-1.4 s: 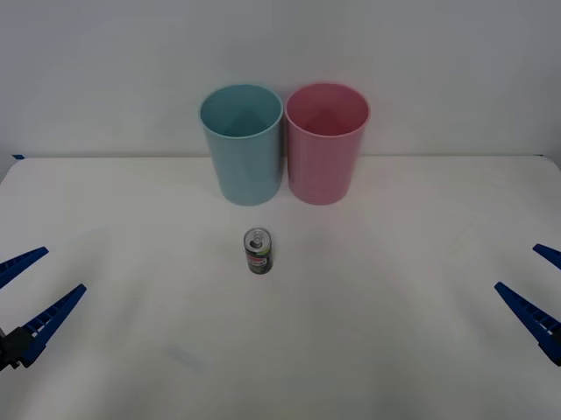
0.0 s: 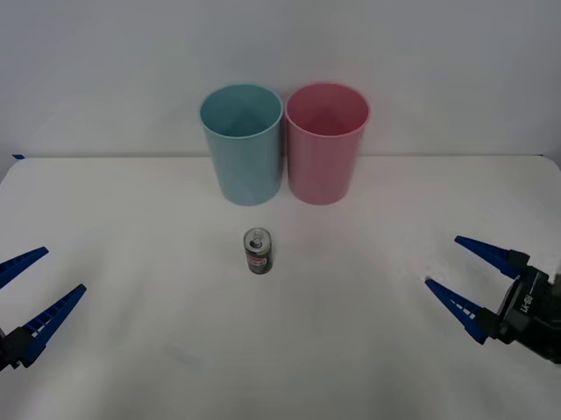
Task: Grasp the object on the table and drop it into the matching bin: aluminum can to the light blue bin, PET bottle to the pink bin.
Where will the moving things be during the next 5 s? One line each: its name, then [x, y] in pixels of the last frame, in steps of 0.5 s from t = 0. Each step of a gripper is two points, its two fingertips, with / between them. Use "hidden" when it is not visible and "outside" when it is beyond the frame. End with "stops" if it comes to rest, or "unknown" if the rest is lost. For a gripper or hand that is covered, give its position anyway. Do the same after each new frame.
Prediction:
Pepsi aluminum can: [258, 251] [258, 251] [258, 251] [258, 251] [258, 251] [258, 251] [258, 251] [258, 251] [259, 251] [265, 246] [273, 236]
robot's right gripper: [434, 281]/[461, 243] [399, 272]/[424, 233] [357, 265]/[383, 228] [315, 265]/[341, 227] [287, 272]/[313, 230] [266, 265]/[295, 224] [248, 262]/[275, 223] [237, 257]/[265, 219] [244, 252]/[263, 226] [252, 241]/[254, 238] [259, 229]/[261, 226]

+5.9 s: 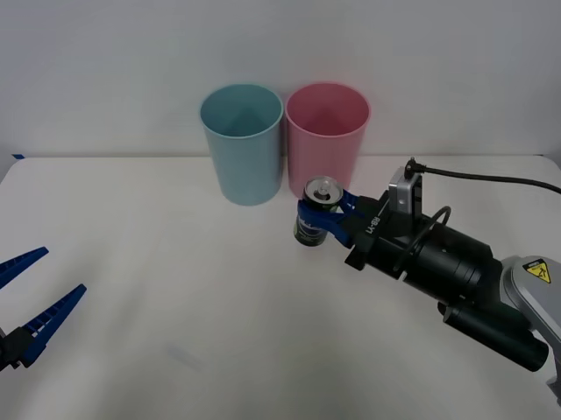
Pepsi aluminum can: [317, 211] [325, 152] [317, 103] [287, 66] [250, 59] [239, 60] [238, 92] [236, 119] [235, 131] stops
robot's right gripper: [304, 198]/[306, 195] [317, 143]/[320, 141] [312, 76]/[315, 75] [278, 43]/[281, 42] [238, 41]/[241, 40] [227, 44]/[230, 43] [214, 43]/[245, 34] [208, 46]/[255, 32] [230, 62]/[274, 43] [278, 109]/[319, 81] [357, 180]/[393, 143]

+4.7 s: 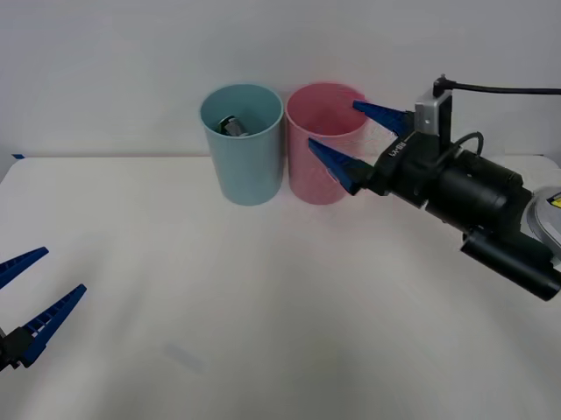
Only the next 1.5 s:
robot's right gripper: [313, 141]/[353, 108] [390, 210]/[424, 168] [455, 256]/[491, 212] [503, 294]/[536, 251]

